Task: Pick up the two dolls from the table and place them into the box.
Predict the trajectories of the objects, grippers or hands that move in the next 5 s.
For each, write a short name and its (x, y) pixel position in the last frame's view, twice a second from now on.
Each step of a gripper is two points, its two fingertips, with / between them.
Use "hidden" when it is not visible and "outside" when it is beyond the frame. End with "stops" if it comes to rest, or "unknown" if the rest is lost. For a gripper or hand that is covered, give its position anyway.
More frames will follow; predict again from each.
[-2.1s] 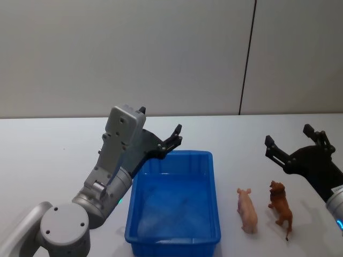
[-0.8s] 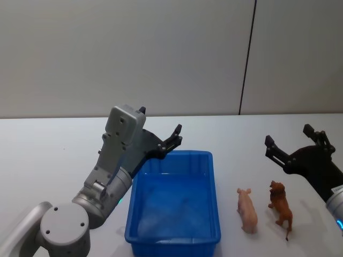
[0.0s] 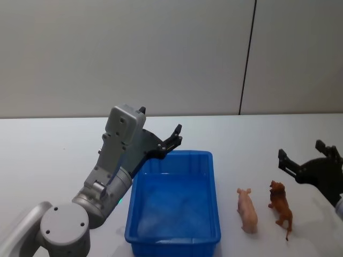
brown toy lion: (280, 205) (280, 205) (280, 205) (281, 204) (281, 199) (279, 181) (261, 163) (232, 154) (201, 177) (170, 208) (164, 215)
robot's right gripper: (281, 154)/(316, 145) (278, 176)/(312, 167) (271, 196)/(303, 186) (271, 207)/(295, 200) (277, 207)/(288, 205) (276, 189)/(287, 186) (263, 163)/(274, 159) (231, 158)/(241, 153) (194, 170)/(207, 161) (192, 174)/(216, 158) (215, 172)/(245, 158)

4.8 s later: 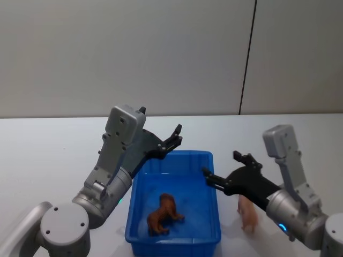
pink toy pig: (247, 211) (247, 211) (247, 211) (247, 211) (247, 211) (247, 211) (248, 205) (245, 185) (228, 162) (189, 170) (166, 179)
robot's right gripper: (204, 172)/(233, 156) (229, 177)/(261, 164) (231, 192)/(264, 183) (225, 202)/(259, 195) (225, 204)/(258, 198) (230, 209)/(258, 204) (240, 209)/(253, 207) (238, 185)/(250, 182) (223, 162)/(234, 157) (192, 158)/(208, 149) (181, 158)/(208, 143)

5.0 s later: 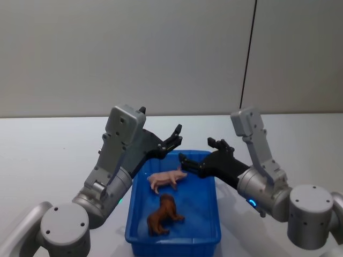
robot's left gripper: (144, 108)/(178, 125) (144, 108)/(178, 125) (144, 108)/(178, 125) (134, 113)/(168, 129) (108, 125)/(143, 139) (91, 144)/(125, 154) (79, 165)/(113, 174) (73, 181)/(105, 188) (73, 189)/(105, 196) (81, 196)/(102, 201) (86, 199)/(95, 202)
robot's right gripper: (181, 158)/(208, 143) (199, 153)/(227, 140) (210, 155)/(239, 143) (213, 155)/(243, 143) stops

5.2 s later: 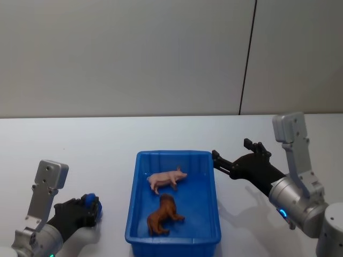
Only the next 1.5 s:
blue pawn-shaped toy: (92, 207) (103, 185) (126, 167) (156, 184)
robot's left gripper: (87, 196)/(95, 198) (99, 174)/(105, 176) (123, 157)/(127, 159) (152, 150)/(160, 157)

